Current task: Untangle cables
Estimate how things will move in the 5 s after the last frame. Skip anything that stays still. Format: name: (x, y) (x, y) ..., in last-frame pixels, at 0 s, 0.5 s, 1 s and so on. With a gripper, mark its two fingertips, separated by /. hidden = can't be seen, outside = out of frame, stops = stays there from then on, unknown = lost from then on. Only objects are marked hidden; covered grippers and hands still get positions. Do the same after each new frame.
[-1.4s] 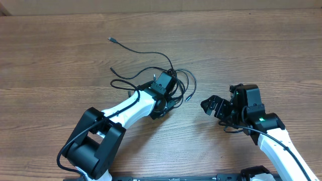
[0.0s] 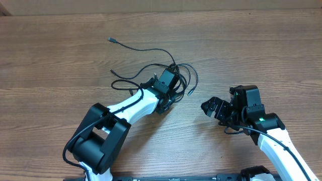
black cable with dark plugs: (158, 80) (155, 81) (151, 82) (148, 83) (148, 83) (148, 83) (148, 82) (160, 69) (168, 72) (161, 77) (144, 65)
black cable with large USB plug: (157, 68) (154, 69) (152, 71) (150, 72) (150, 72) (150, 72) (150, 72) (166, 67) (171, 80) (168, 98) (151, 78)
black cable with silver plugs: (177, 84) (172, 87) (167, 90) (163, 92) (163, 92) (163, 93) (163, 92) (176, 73) (179, 78) (180, 103) (159, 81)
robot's left gripper: (167, 100)/(168, 99) (155, 92)/(155, 92) (142, 97)/(150, 93) (140, 114)/(146, 111) (143, 98)/(151, 94) (147, 65)/(172, 68) (159, 81)/(159, 81) (167, 48)/(167, 48) (175, 51)/(175, 52) (157, 41)/(157, 41) (131, 35)/(131, 35)
robot's right gripper: (203, 106)/(221, 116) (198, 108)/(215, 118) (198, 108)/(215, 118) (198, 108)/(215, 117) (198, 108)/(215, 117) (198, 104)/(215, 114) (198, 103)/(215, 112) (183, 99)/(199, 102) (183, 75)/(196, 79) (187, 82)/(201, 88) (190, 92)/(205, 100)

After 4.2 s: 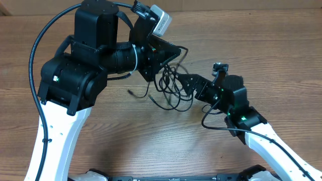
black cable with dark plugs: (167, 80) (157, 75) (138, 60) (150, 69) (162, 66) (150, 67) (146, 69) (112, 55) (74, 49) (37, 46) (33, 47)
black cable with large USB plug: (167, 90) (169, 103) (142, 65) (154, 81) (181, 76) (198, 86) (207, 93) (208, 98) (208, 103) (209, 107) (209, 108)
black cable with silver plugs: (175, 90) (184, 111) (146, 65) (158, 81) (188, 77) (218, 83) (230, 93) (233, 102) (235, 107) (235, 112) (235, 113)
robot's left gripper: (179, 51)/(179, 51) (147, 36)/(147, 36) (128, 35)/(128, 35) (141, 42)/(141, 42) (154, 43)/(154, 43) (98, 48)/(98, 48) (59, 49)/(59, 49) (15, 16)/(16, 15) outside outside outside
robot's right gripper: (180, 77)/(194, 83) (187, 86)/(200, 90) (182, 85)/(194, 89) (150, 93)/(162, 102) (186, 88)/(197, 105) (232, 90)/(243, 110) (261, 88)/(273, 110) (272, 99)/(283, 122) (287, 106)/(296, 131) (278, 109)/(287, 133) (275, 108)/(282, 132)

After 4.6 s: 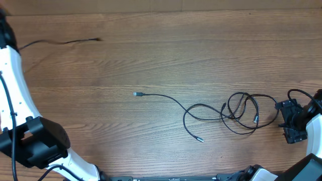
black cable with dark plugs: (30, 45) (34, 48) (37, 51) (40, 54) stops
robot's left gripper: outside outside (49, 31)/(69, 20) (17, 16)/outside (20, 63)/(50, 42) (56, 119)/(82, 101) (65, 127)/(90, 109) (67, 126)/(91, 109) (72, 131)/(97, 116) (72, 146)/(99, 131) (71, 144)/(99, 130)
robot's right gripper: (277, 109)/(286, 133) (274, 108)/(282, 132) (272, 111)/(280, 135) (283, 102)/(293, 127) (286, 87)/(295, 112) (284, 87)/(293, 112) stops

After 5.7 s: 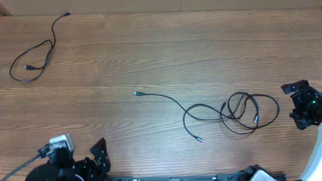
robot's left gripper: (74, 149)/(104, 140) (73, 155)/(103, 147) (72, 155)/(103, 148) (72, 155)/(103, 148) (72, 155)/(103, 147) (72, 154)/(103, 147) (74, 147)/(105, 143) (84, 133)/(112, 129) (92, 129)/(118, 124) (99, 129)/(123, 125) (101, 130)/(124, 125)

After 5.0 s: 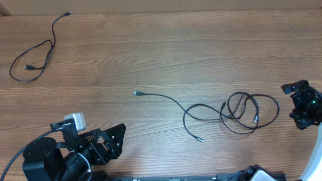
robot's left gripper: (101, 130)/(124, 125) (101, 126)/(123, 121) (116, 119)/(135, 113) (137, 117)/(161, 115) (144, 120)/(168, 118) (150, 118)/(175, 118) (156, 119)/(179, 120) (168, 109)/(190, 111) (174, 110)/(196, 115) (177, 107)/(197, 114) (185, 99)/(199, 113)

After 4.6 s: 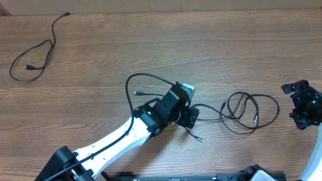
black cable with large USB plug: (209, 108) (209, 108) (209, 108) (209, 108) (199, 102) (148, 88) (153, 88) (175, 65) (159, 64) (135, 59) (91, 53)
black cable with silver plugs: (235, 113) (235, 113) (235, 113) (235, 113) (234, 109) (152, 78) (151, 80) (184, 88) (180, 90) (175, 92) (144, 85)
robot's left gripper: (179, 105)/(197, 113) (186, 99)/(200, 113) (203, 113)/(211, 133) (209, 114)/(214, 128) (207, 95)/(207, 95) (153, 79)/(153, 80) (168, 77)/(168, 77) (165, 42)/(165, 42) (149, 46)/(150, 46) (95, 28)/(95, 28) (52, 16)/(53, 16)

